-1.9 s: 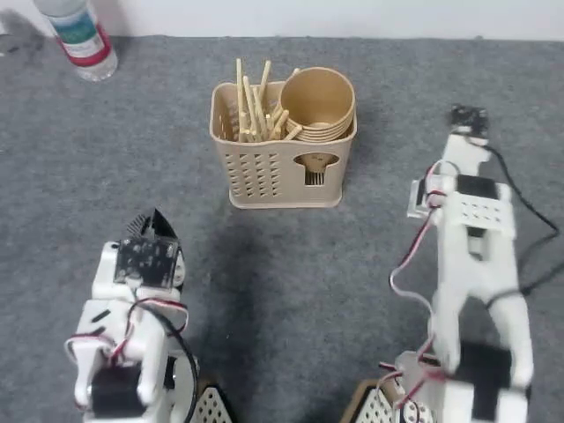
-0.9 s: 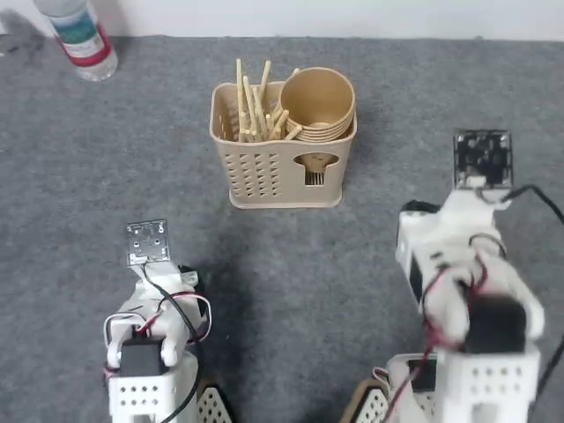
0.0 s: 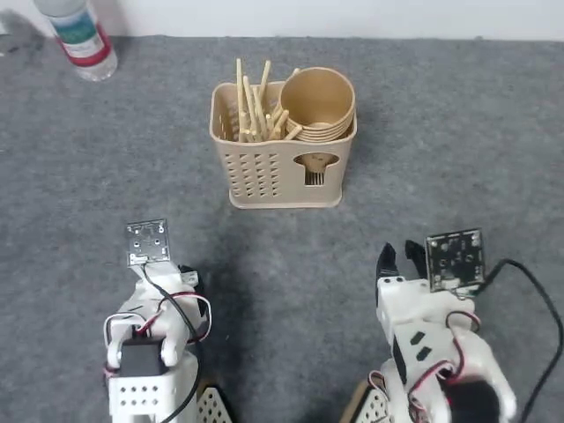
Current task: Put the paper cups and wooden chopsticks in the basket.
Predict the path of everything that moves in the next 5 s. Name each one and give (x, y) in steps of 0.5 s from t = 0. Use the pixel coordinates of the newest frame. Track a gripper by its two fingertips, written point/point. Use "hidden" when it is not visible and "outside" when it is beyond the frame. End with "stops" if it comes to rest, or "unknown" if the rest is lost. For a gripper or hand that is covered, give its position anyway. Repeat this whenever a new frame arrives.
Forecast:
right gripper: (388, 243)/(408, 241) (386, 262)/(402, 260) (384, 281)/(397, 279) (382, 300)/(391, 298) stops

